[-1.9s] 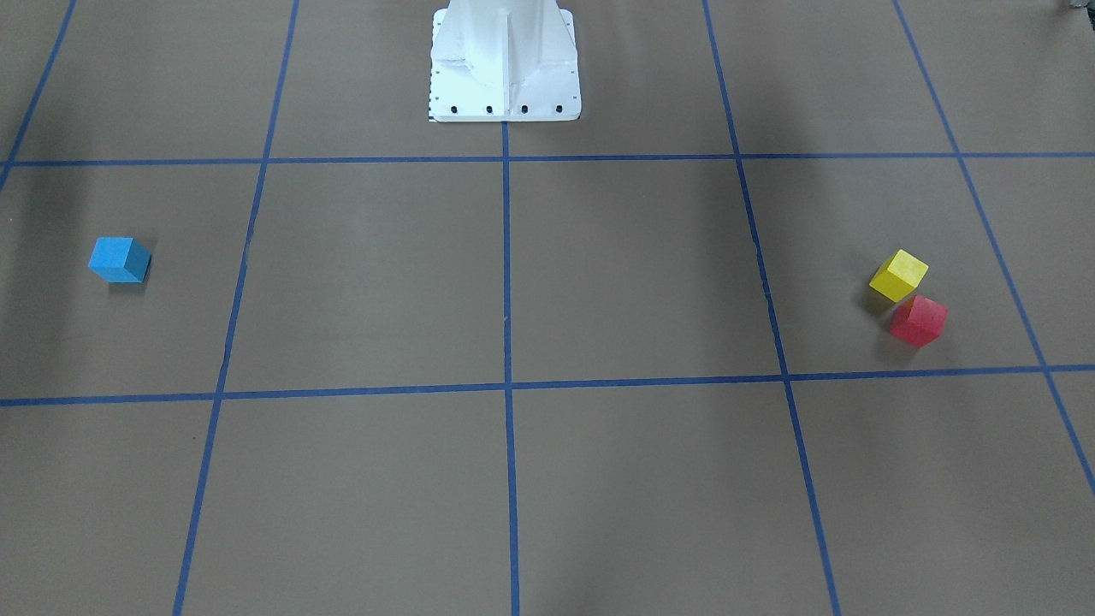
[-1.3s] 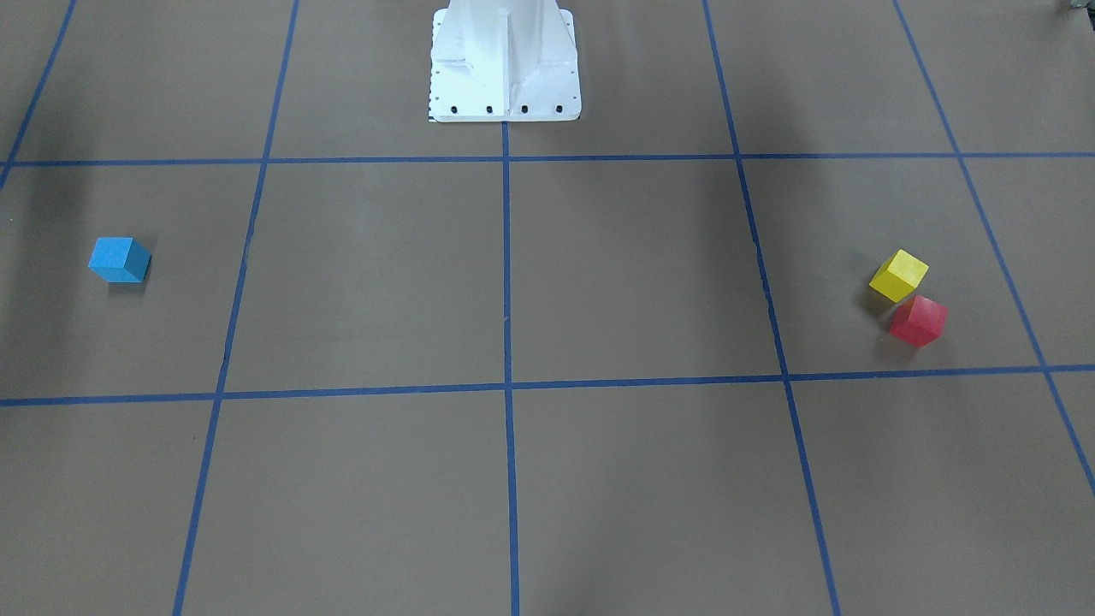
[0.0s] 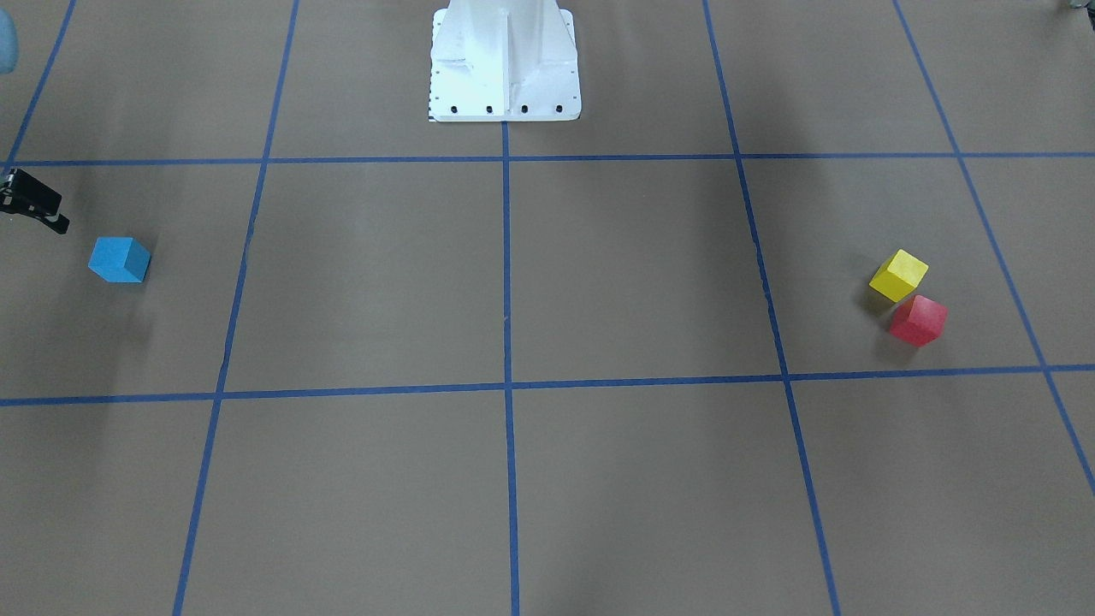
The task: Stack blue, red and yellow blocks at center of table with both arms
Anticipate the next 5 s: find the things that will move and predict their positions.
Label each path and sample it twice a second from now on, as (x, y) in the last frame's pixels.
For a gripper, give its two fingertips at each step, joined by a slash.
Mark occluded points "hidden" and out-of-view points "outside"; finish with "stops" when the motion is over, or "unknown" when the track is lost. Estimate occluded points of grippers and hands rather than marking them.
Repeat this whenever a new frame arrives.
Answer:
blue block: (120, 260) (120, 260) (120, 260) (120, 260) (120, 260) (225, 268) (334, 277) (444, 286) (468, 296) (492, 306) (499, 310)
robot's right gripper: (83, 236)/(20, 237) (129, 249)/(69, 248) (144, 257)/(85, 258) (146, 264)/(90, 265) (140, 267)/(101, 268) (164, 264)/(128, 265) (304, 275)/(268, 276) (461, 287)/(424, 287) (512, 299)/(476, 299) (516, 309)/(480, 309) (522, 315)/(486, 314)

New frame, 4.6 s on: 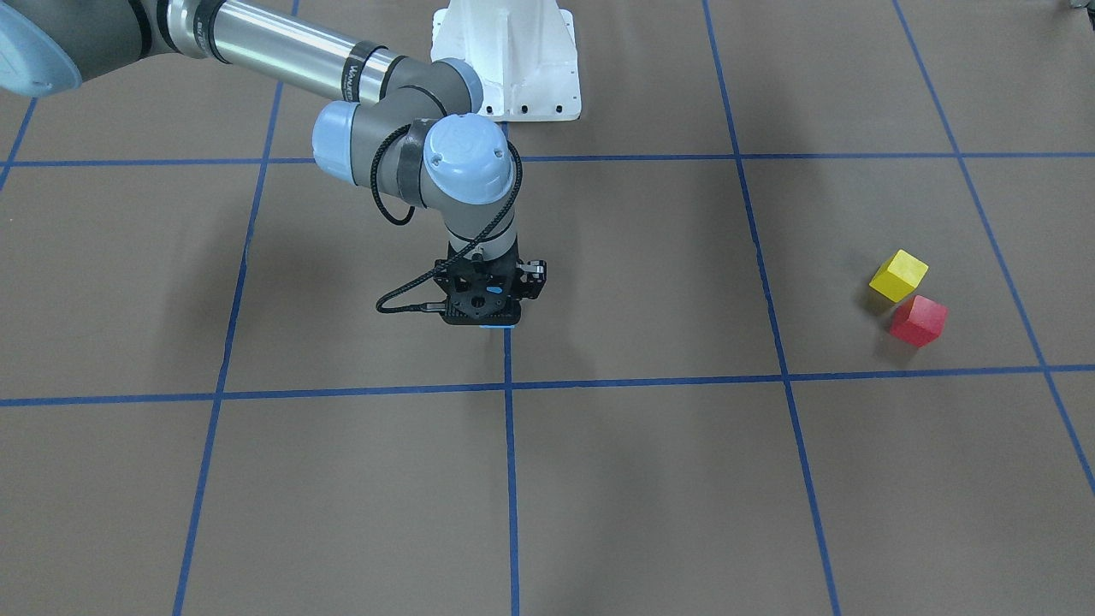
robot's left gripper: outside outside outside outside outside outside/(1035, 224) (1034, 288)/(972, 269) (986, 309)/(928, 288) (964, 321)/(907, 301) (958, 326)/(901, 306) (941, 330)/(891, 311)
robot's right gripper: (516, 310)/(480, 310) (523, 315)/(487, 315) (525, 318)/(490, 318) (527, 317)/(488, 318) (540, 312)/(479, 314) (515, 299)/(451, 303) (473, 291)/(410, 295) (462, 293)/(399, 296) stops

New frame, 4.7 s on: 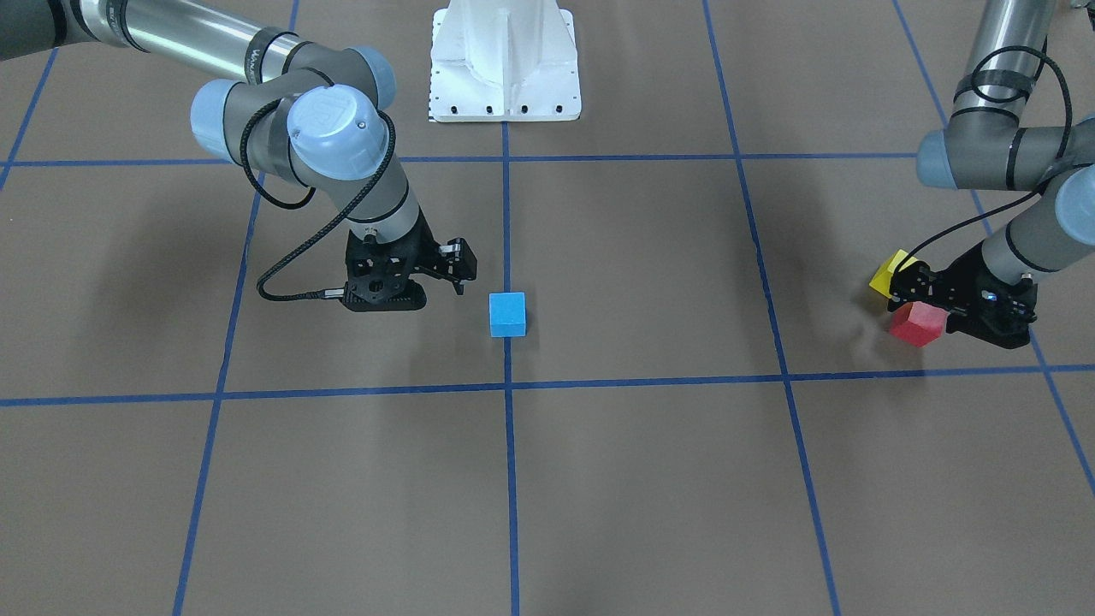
red block: (917, 320) (913, 320) (873, 316) (774, 304) (644, 292) (532, 283) (522, 290) (512, 296) stops
robot's left gripper: (950, 328)/(895, 308) (930, 329)/(894, 316) (892, 326)/(859, 316) (780, 306)/(743, 302) (610, 281)/(573, 282) (537, 291)/(500, 294) (530, 298)/(493, 301) (527, 304)/(490, 306) stops
robot's right gripper: (459, 294)/(397, 296) (457, 294)/(394, 296) (443, 289)/(380, 292) (320, 293)/(254, 299) (145, 305)/(75, 316) (90, 310)/(19, 321) stops

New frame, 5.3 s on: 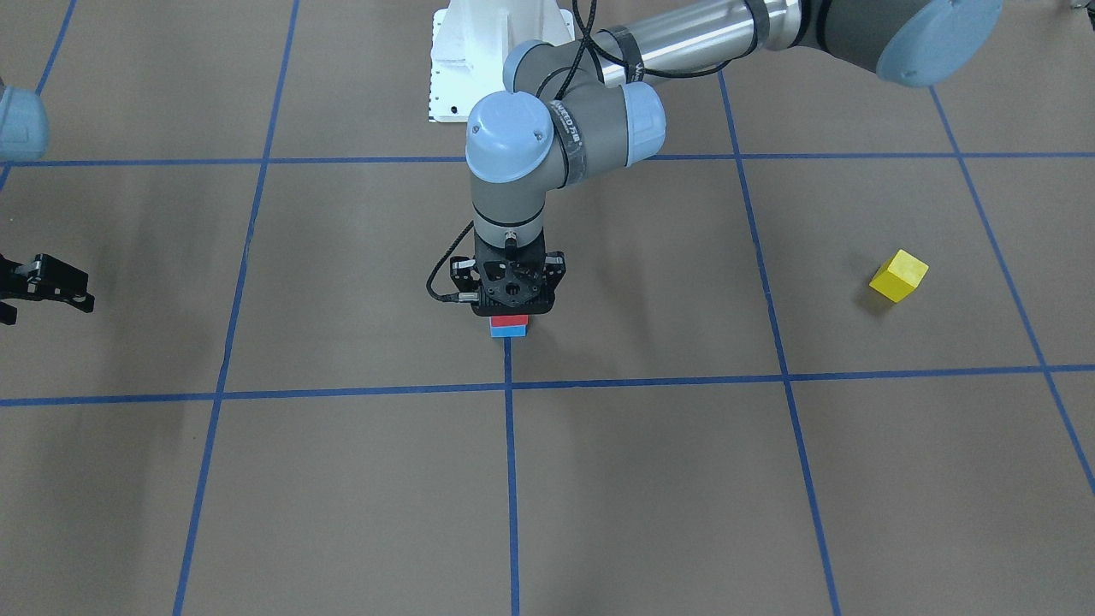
robot's left gripper: (527, 309)/(490, 311) (526, 308)/(489, 310) (526, 308)/(490, 309) (527, 308)/(489, 310) (536, 303)/(473, 305) (585, 278)/(519, 276) (800, 248)/(736, 241) (952, 273)/(896, 249) (964, 281)/(910, 254) (947, 289)/(895, 259) (947, 295)/(894, 266)

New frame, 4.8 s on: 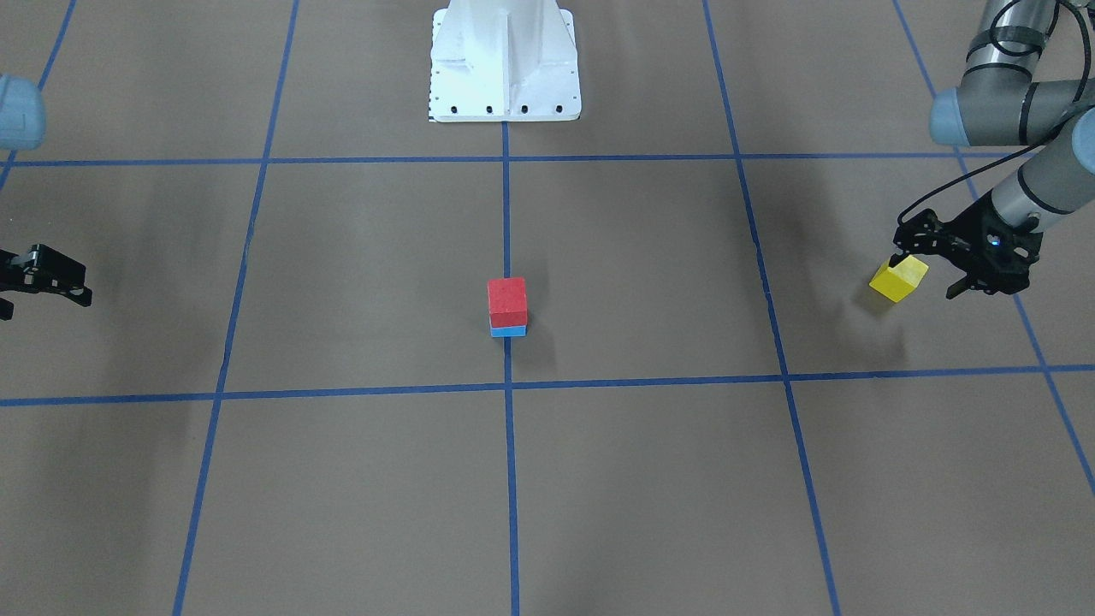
yellow block: (898, 275) (898, 275) (898, 275) (898, 275) (883, 272) (792, 269) (617, 269) (530, 273) (521, 281) (511, 290) (509, 291)
robot's left gripper: (948, 294)/(895, 265) (940, 293)/(887, 264) (931, 291)/(880, 262) (927, 291)/(879, 263) (911, 287)/(882, 271) (812, 271)/(778, 258) (614, 261)/(576, 258) (530, 280)/(491, 282) (520, 292)/(481, 295) (529, 295)/(491, 298) (528, 294)/(490, 298)

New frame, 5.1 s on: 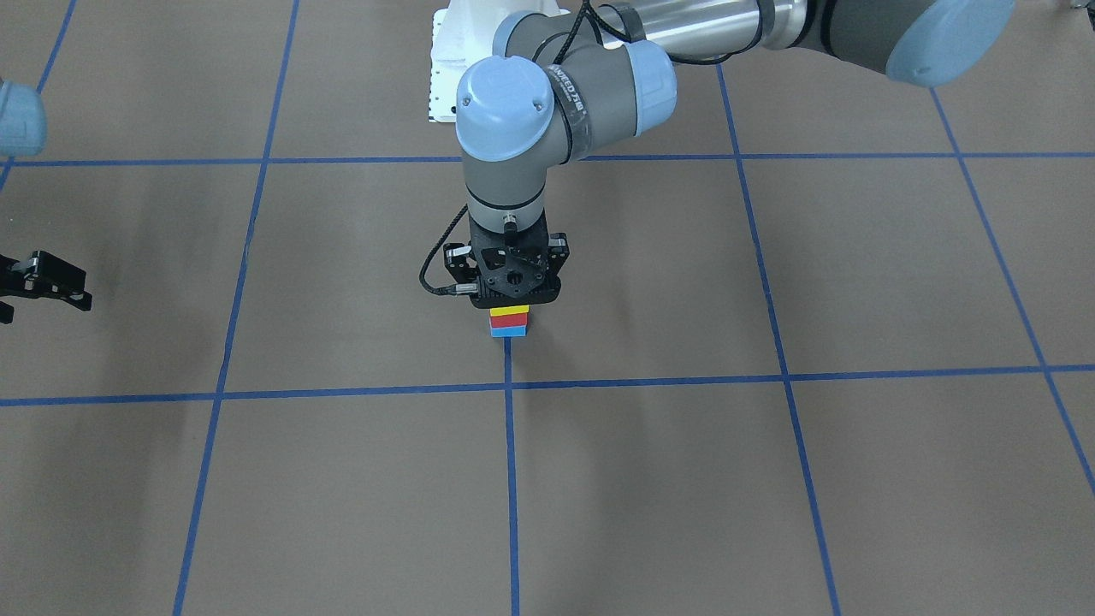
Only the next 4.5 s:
robot's left gripper: (528, 295)/(489, 298) (527, 295)/(489, 299) (529, 295)/(490, 299) (527, 294)/(488, 298) (527, 294)/(489, 298) (530, 294)/(487, 298) (541, 288)/(474, 294) (546, 277)/(478, 282) (689, 229)/(621, 223) (920, 222)/(850, 206)

